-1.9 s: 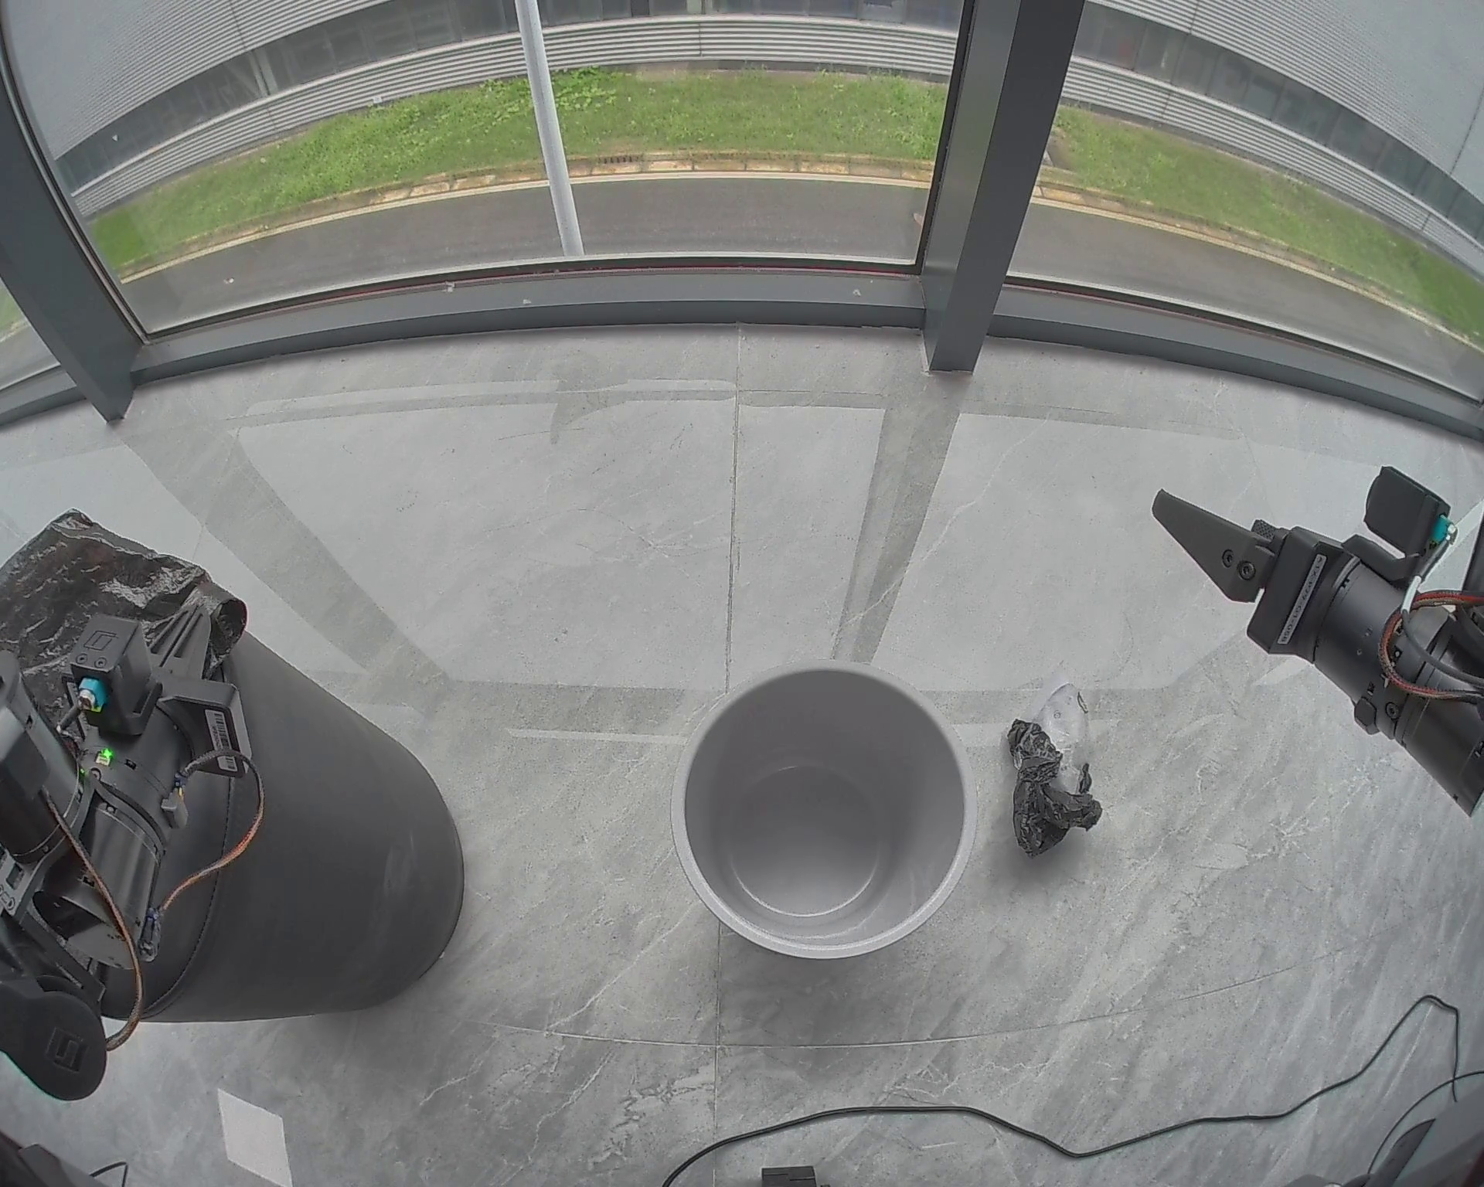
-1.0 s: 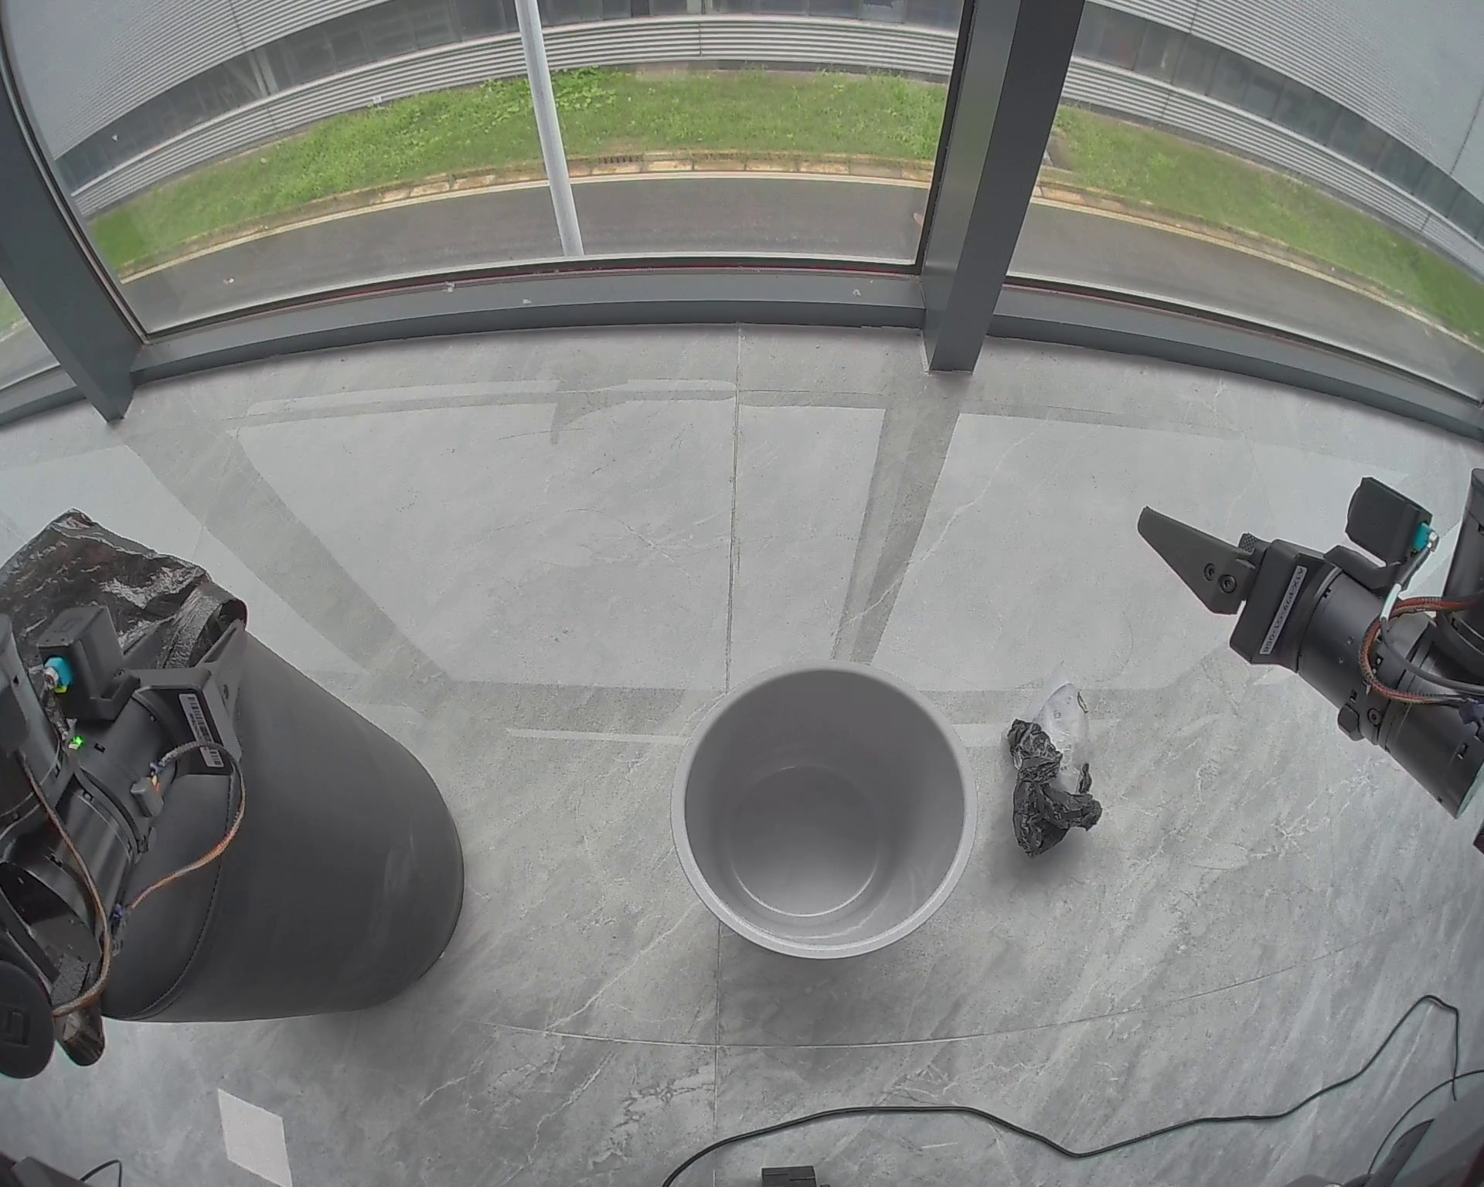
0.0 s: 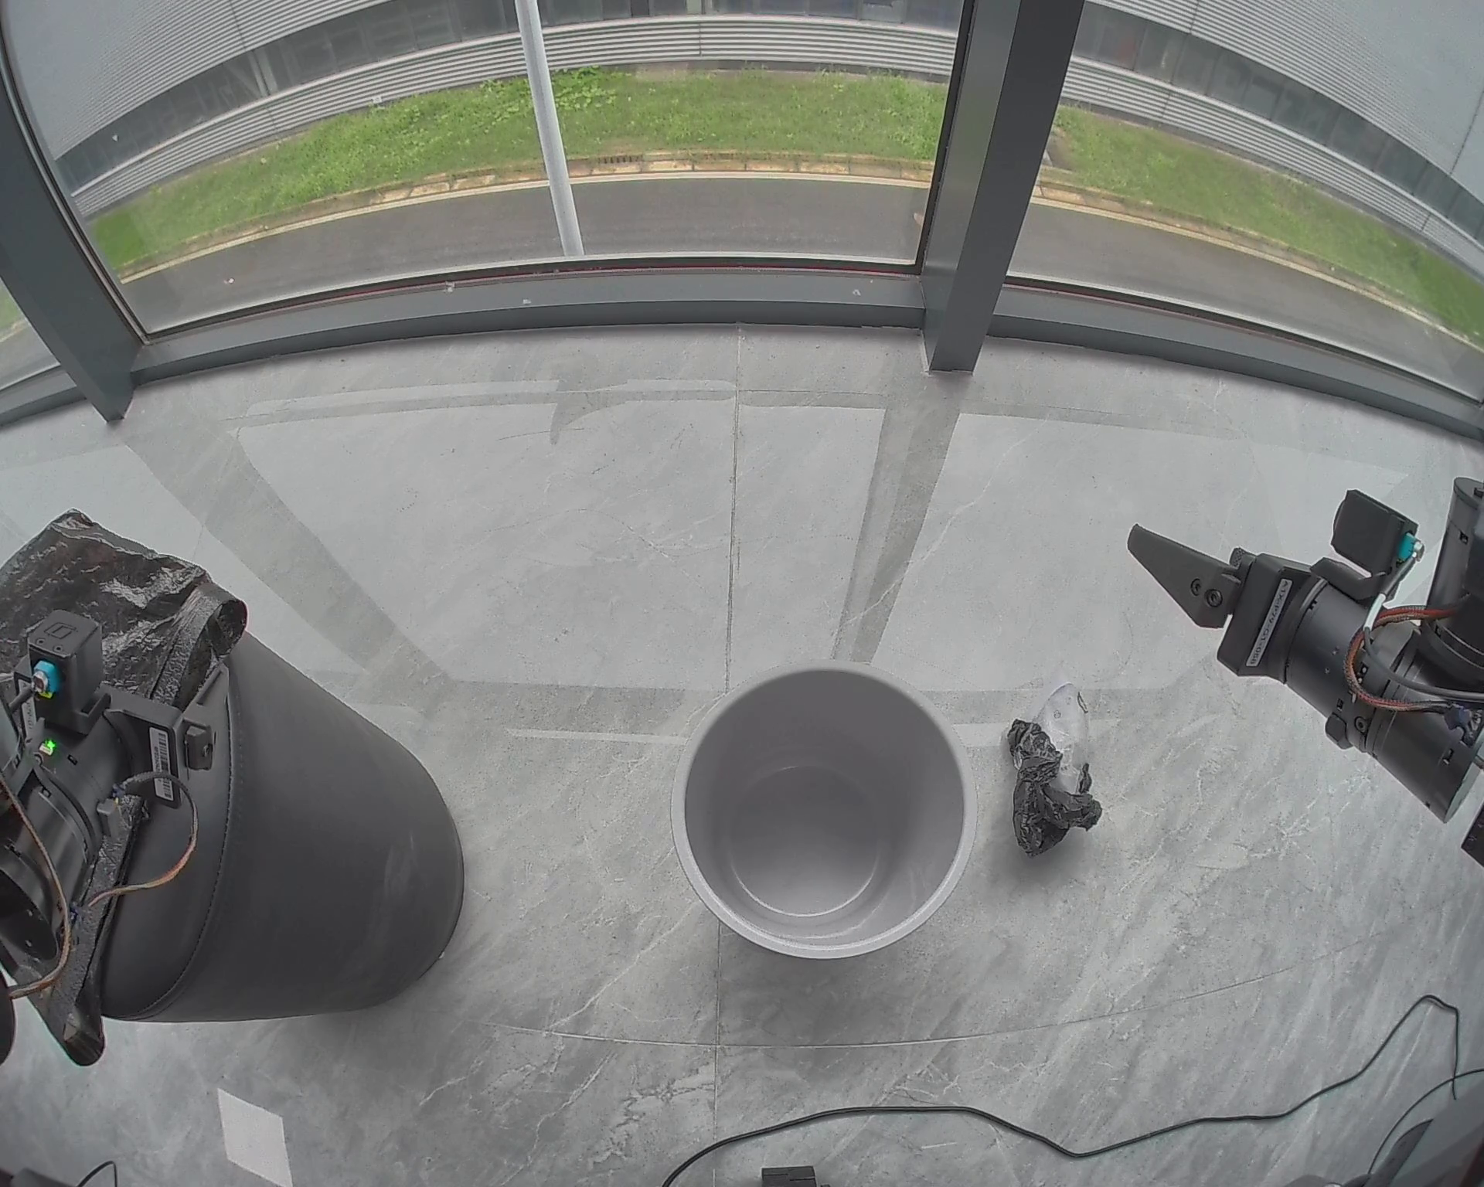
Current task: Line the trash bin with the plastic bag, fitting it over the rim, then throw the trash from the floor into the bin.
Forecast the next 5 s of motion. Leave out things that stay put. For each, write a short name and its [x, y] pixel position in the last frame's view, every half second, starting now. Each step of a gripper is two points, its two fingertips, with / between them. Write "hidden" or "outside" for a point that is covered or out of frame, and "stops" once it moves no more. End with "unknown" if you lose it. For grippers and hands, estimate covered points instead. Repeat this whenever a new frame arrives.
black plastic bag: [97, 742] [97, 742] [97, 742] [97, 742] [97, 742] [97, 737] [93, 737] [82, 754] [78, 735] [106, 661] [207, 557]
robot's left gripper: [92, 628]/[218, 667] [112, 607]/[235, 640] [110, 599]/[231, 629] [107, 572]/[229, 603] [109, 569]/[226, 611] [107, 543]/[221, 580] [100, 539]/[209, 572] [148, 545]/[155, 547] [126, 449]/[132, 448] [120, 358]/[125, 351] [171, 160]/[174, 149]
robot's right gripper: [1134, 548]/[1231, 568] [1133, 541]/[1229, 563] [1131, 547]/[1228, 568] [1128, 553]/[1225, 572] [1125, 557]/[1222, 575] [1125, 558]/[1222, 577] [1124, 558]/[1222, 577] [1124, 558]/[1222, 577] [1125, 555]/[1222, 576] [1079, 571]/[1177, 590] [868, 663]/[991, 641]

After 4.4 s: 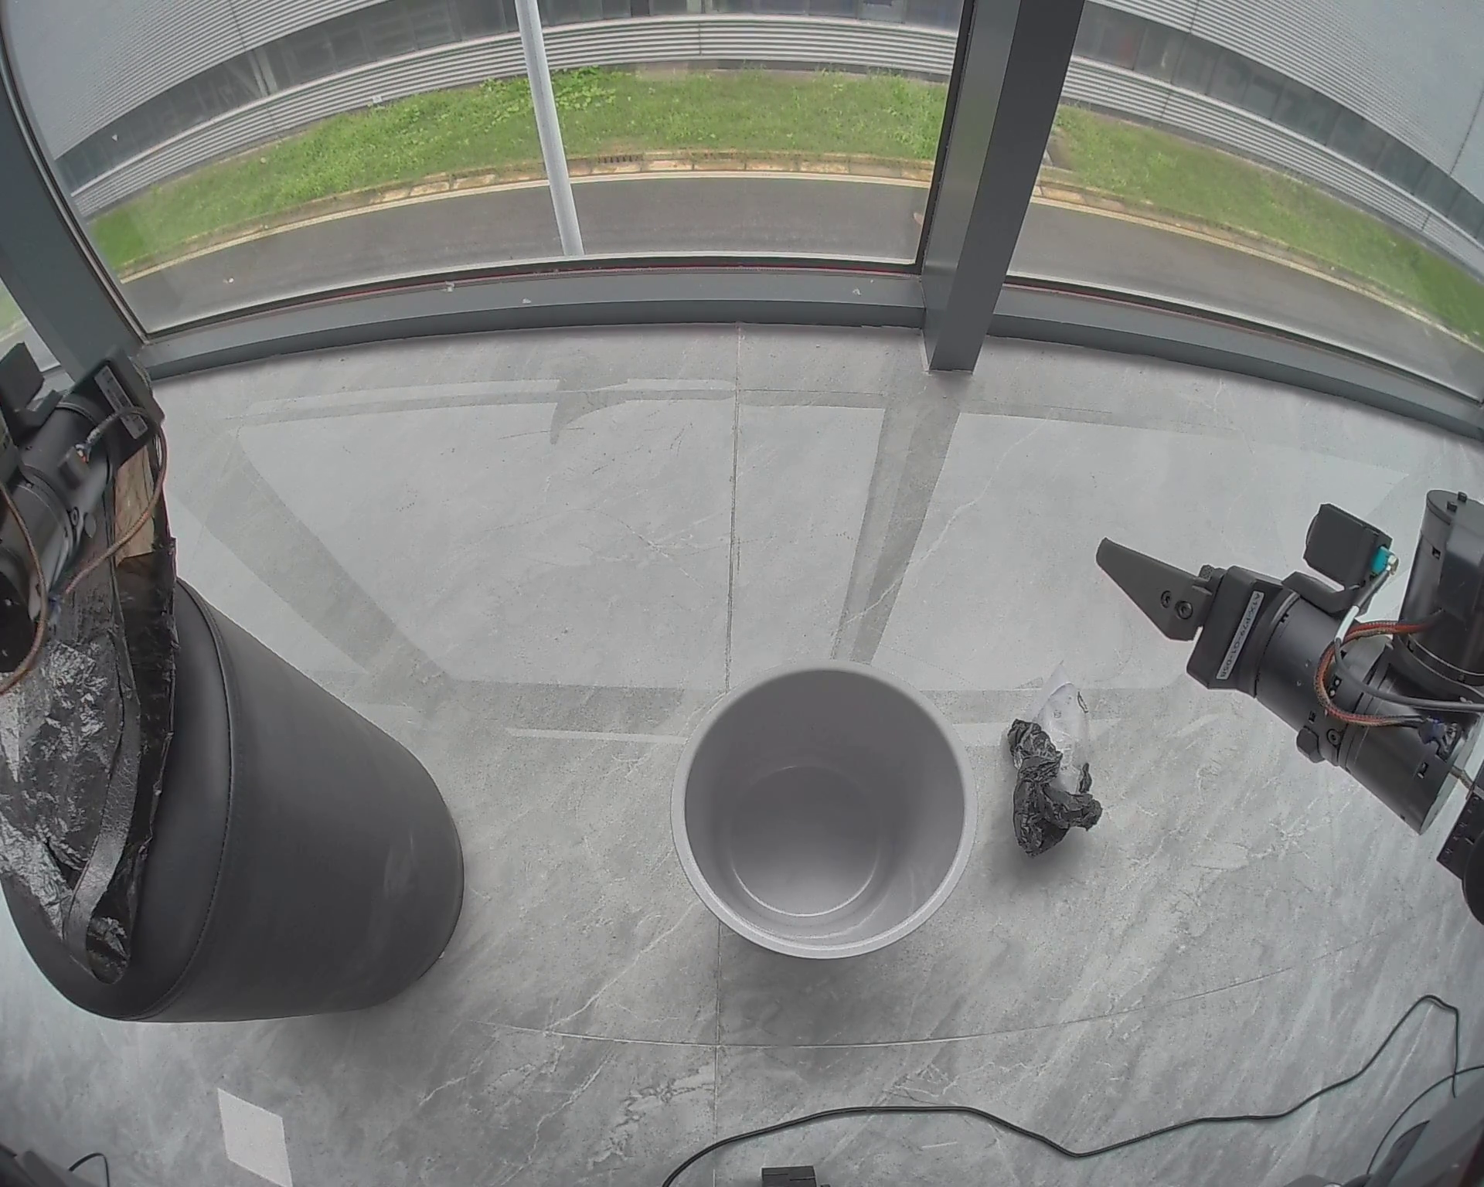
black plastic bag: [86, 682] [187, 578] [288, 474] [390, 371] [386, 386] [382, 402] [372, 407] [360, 404] [357, 427] [425, 509] [596, 669]
robot's left gripper: [120, 373]/[125, 368] [163, 212]/[166, 201] [240, 62]/[243, 49] [295, 42]/[298, 27] [291, 53]/[294, 38] [279, 70]/[281, 53] [236, 76]/[237, 57] [211, 66]/[211, 48] [210, 69]/[211, 51] [303, 296]/[303, 279] [433, 549]/[435, 537]
robot's right gripper: [1102, 562]/[1198, 585] [911, 640]/[1027, 627] [753, 772]/[893, 719] [628, 799]/[776, 746] [532, 873]/[681, 811] [508, 845]/[666, 791] [486, 795]/[657, 738] [495, 803]/[657, 748] [576, 766]/[584, 763] [658, 705]/[666, 704] [793, 835]/[799, 834]

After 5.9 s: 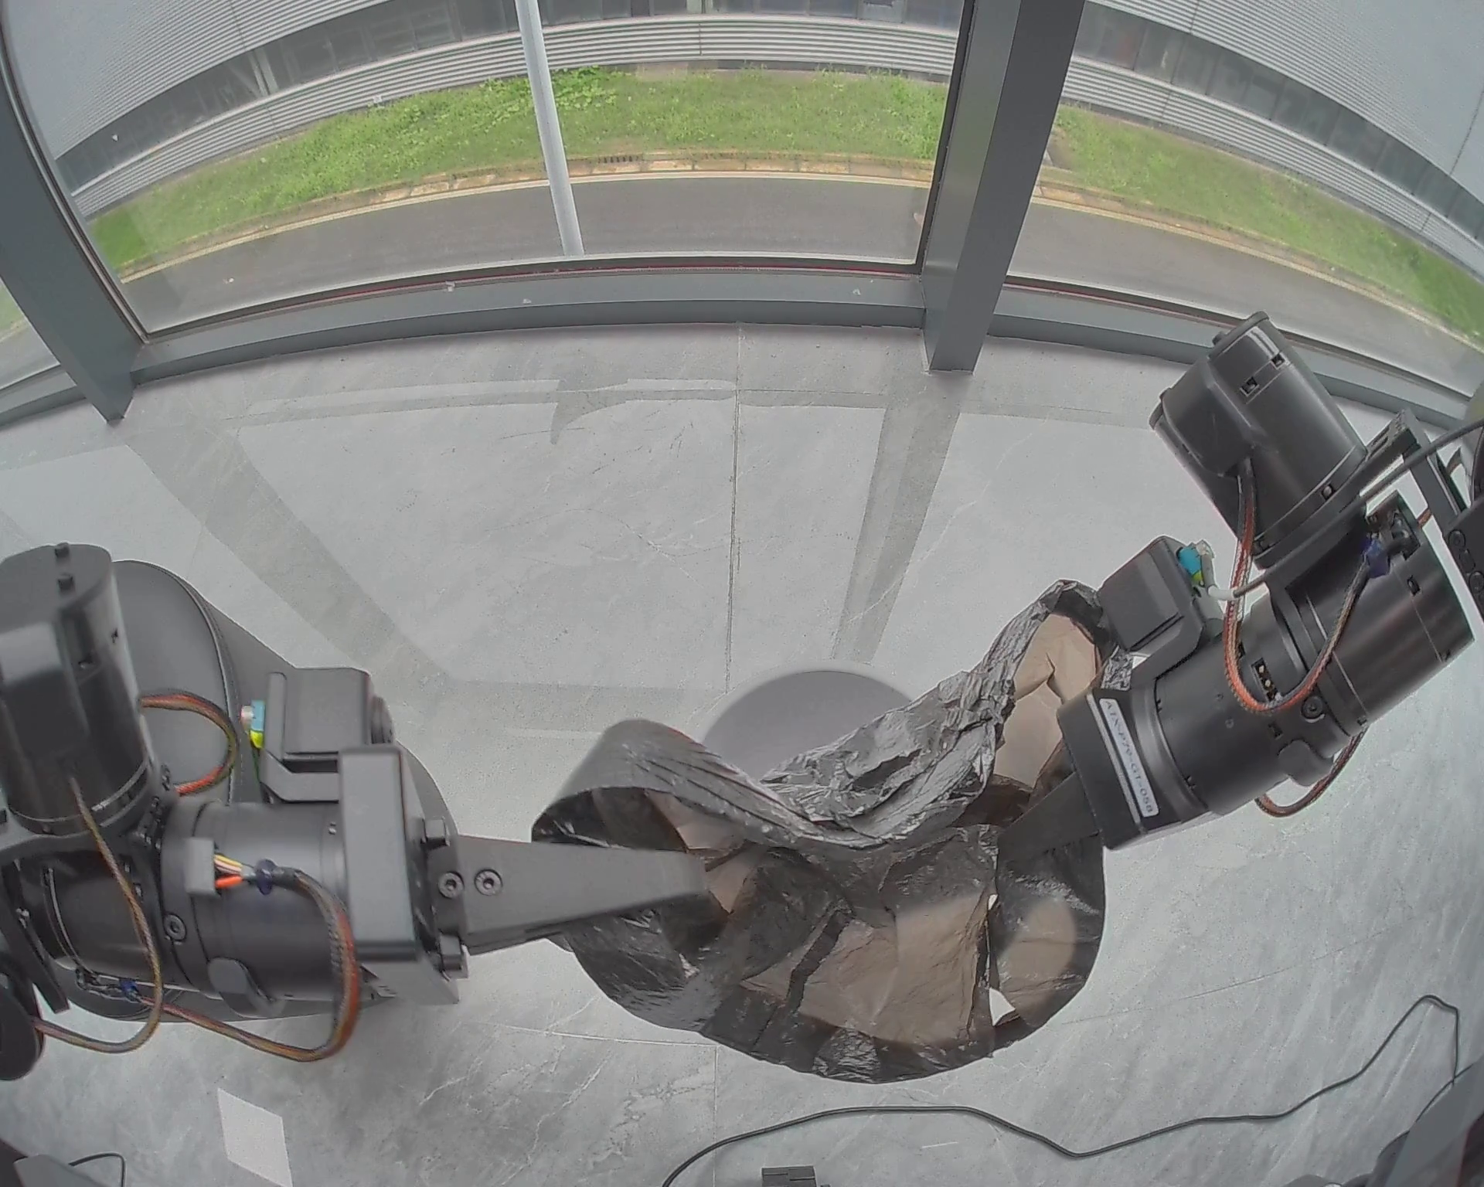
black plastic bag: [851, 862] [916, 844] [879, 834] [840, 825] [815, 831] [817, 848] [825, 851] [837, 846] [832, 842] [820, 831] [821, 820]
robot's left gripper: [696, 887]/[700, 882] [783, 926]/[789, 924] [791, 887]/[796, 884] [758, 890]/[762, 886] [734, 914]/[739, 910] [739, 909]/[744, 905] [717, 897]/[722, 893] [704, 865]/[708, 861] [683, 850]/[687, 846] [644, 822]/[648, 818] [660, 811]/[664, 807]
robot's right gripper: [1003, 857]/[1009, 856] [1033, 820]/[1038, 819] [950, 786]/[955, 785] [930, 799]/[935, 798] [918, 841]/[923, 840] [924, 870]/[929, 870] [960, 878]/[965, 877] [988, 868]/[993, 868] [984, 858]/[988, 858] [990, 835]/[995, 834] [995, 818]/[999, 818]

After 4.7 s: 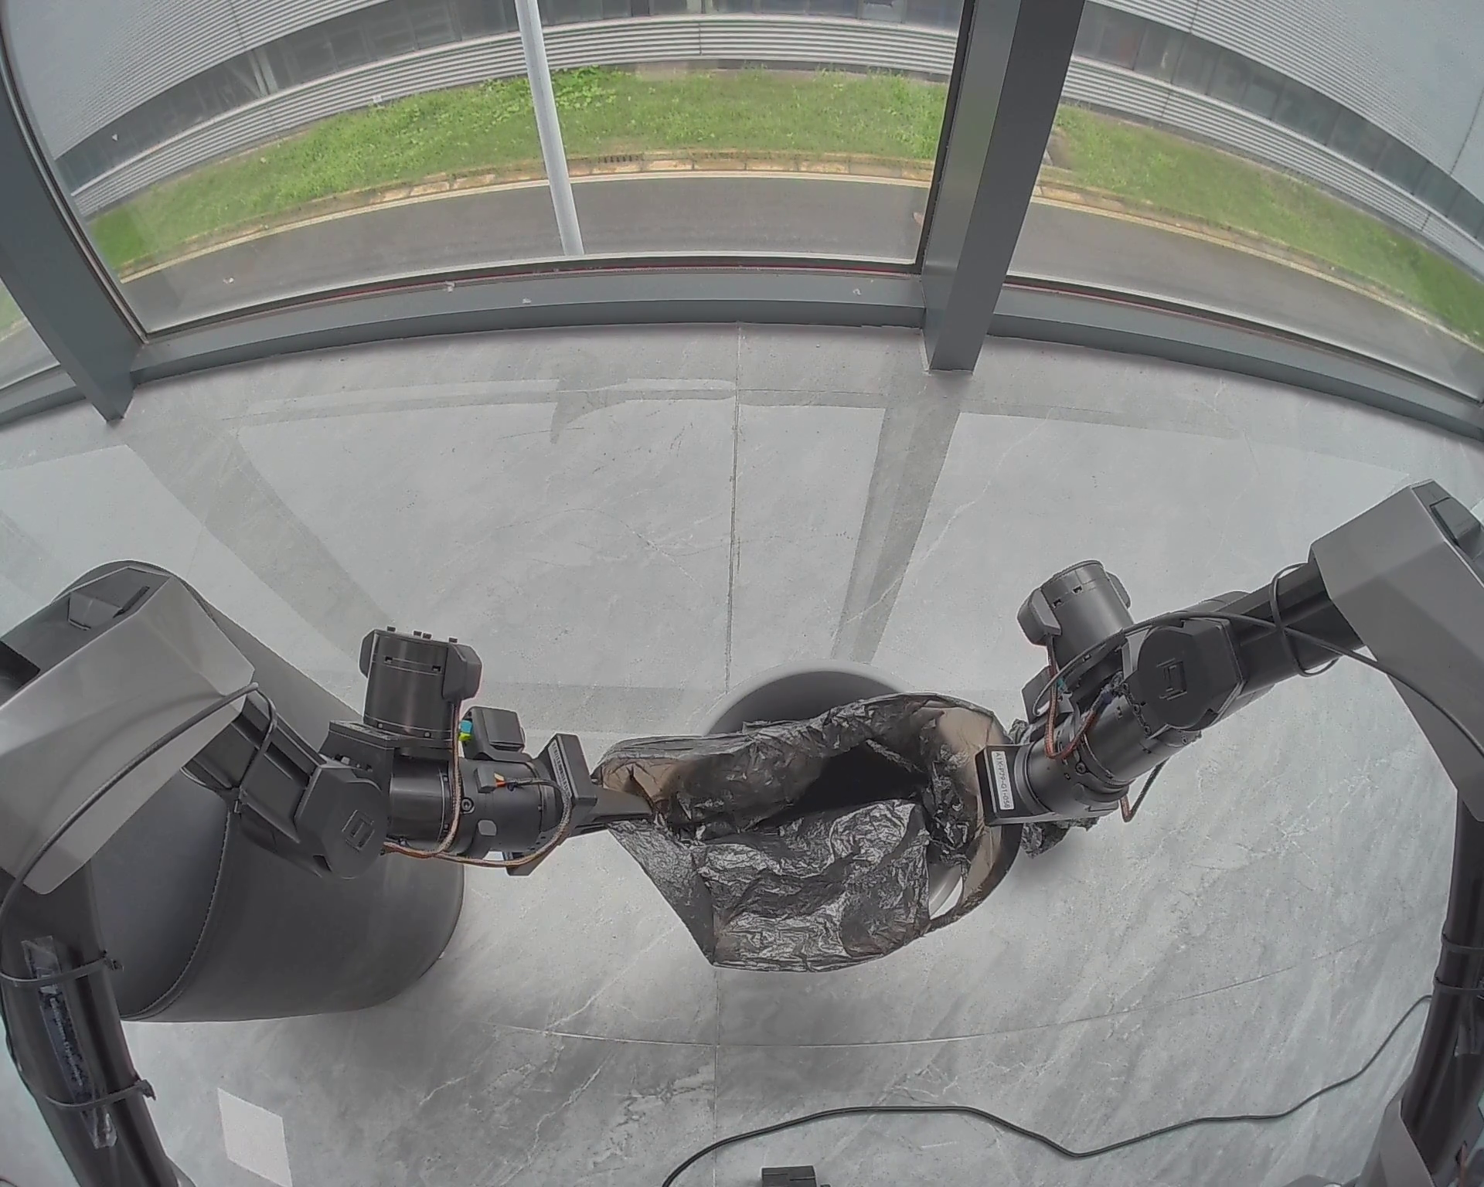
black plastic bag: [819, 825] [823, 816] [814, 800] [821, 786] [826, 814] [830, 825] [822, 829] [801, 817] stops
gray trash bin: [823, 811] [823, 811] [823, 811] [823, 811] [823, 811] [823, 811] [820, 808] [798, 782] [786, 762] stops
robot's left gripper: [646, 810]/[650, 807] [656, 807]/[660, 803] [647, 796]/[651, 793] [656, 797]/[659, 794] [656, 846]/[660, 843] [674, 850]/[678, 847] [665, 865]/[669, 862] [673, 852]/[677, 850] [675, 848]/[678, 845] [672, 845]/[676, 843] [655, 842]/[658, 840]
robot's right gripper: [990, 828]/[994, 828] [996, 814]/[1000, 814] [987, 792]/[992, 792] [986, 786]/[990, 786] [987, 804]/[991, 804] [989, 809]/[993, 808] [980, 822]/[984, 822] [961, 813]/[995, 812] [935, 780]/[1035, 780] [932, 749]/[1035, 750] [907, 719]/[1013, 718]

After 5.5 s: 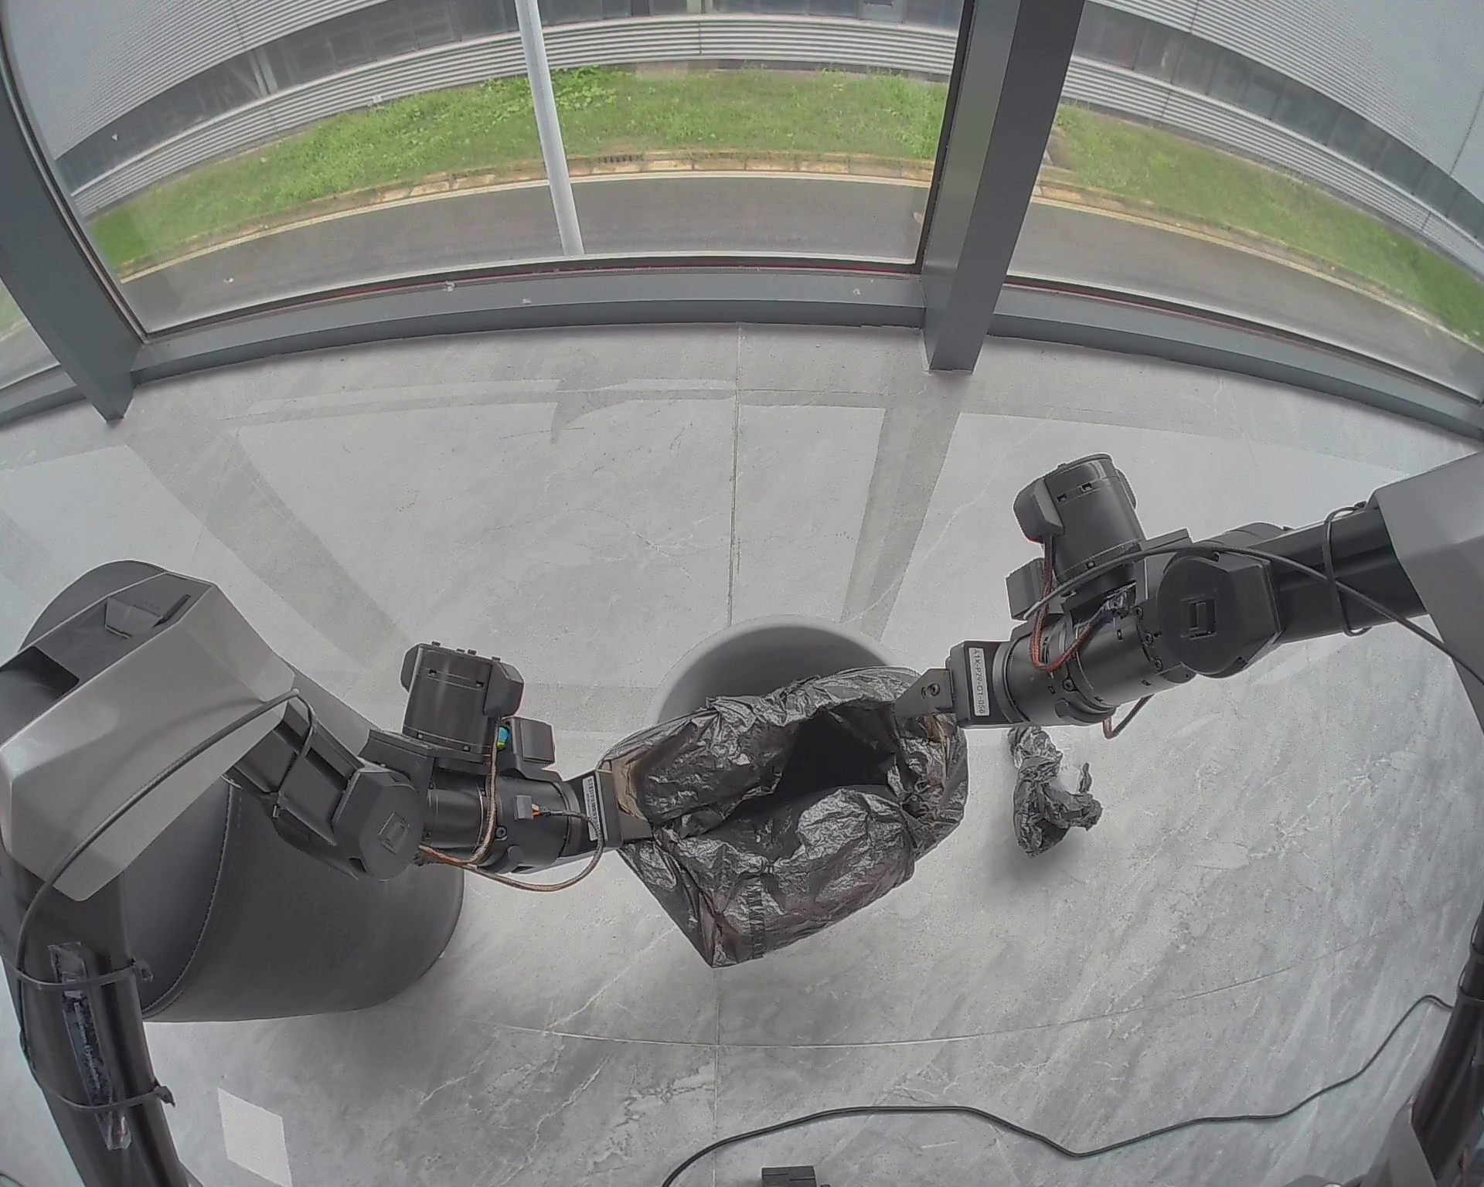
robot's right gripper: [904, 721]/[1010, 719] [853, 680]/[961, 666] [816, 677]/[920, 653] [813, 664]/[908, 611] [806, 695]/[897, 637] [787, 729]/[878, 667] [787, 724]/[878, 663] [778, 717]/[870, 660] [761, 737]/[853, 672] [773, 735]/[842, 685] [803, 705]/[807, 703]

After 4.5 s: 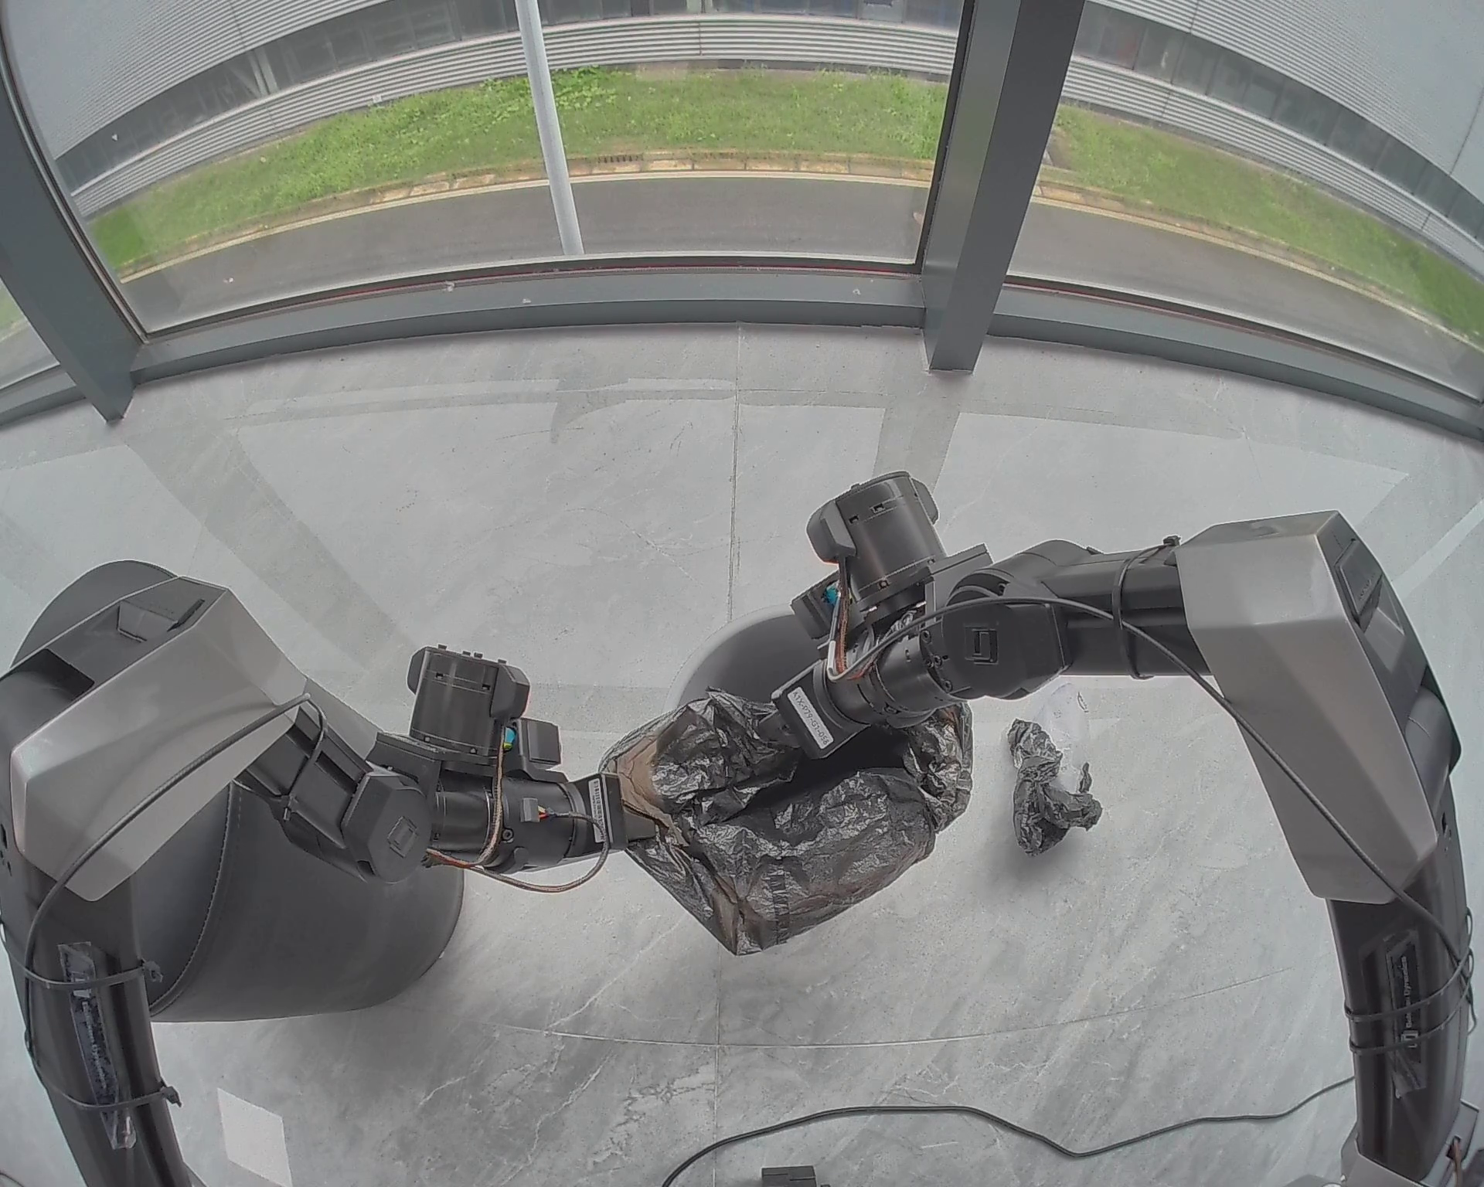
black plastic bag: [791, 807] [796, 801] [796, 781] [793, 766] [790, 758] [790, 742] [792, 730] [793, 725] stops
gray trash bin: [814, 754] [816, 754] [818, 750] [819, 743] [815, 739] [810, 732] [807, 724] stops
robot's left gripper: [652, 828]/[656, 827] [652, 828]/[656, 827] [652, 784]/[656, 783] [644, 754]/[648, 753] [634, 736]/[639, 735] [651, 719]/[655, 718] [658, 696]/[662, 695] [653, 689]/[657, 688] [652, 660]/[657, 659] [639, 659]/[643, 658] [637, 663]/[641, 662]
robot's right gripper: [773, 735]/[842, 685] [803, 705]/[807, 703] [822, 652]/[825, 650] [857, 634]/[860, 633] [865, 637]/[869, 635] [872, 621]/[876, 619] [890, 595]/[894, 593] [902, 593]/[906, 592] [899, 597]/[902, 596] [909, 586]/[912, 584] [915, 592]/[918, 590]

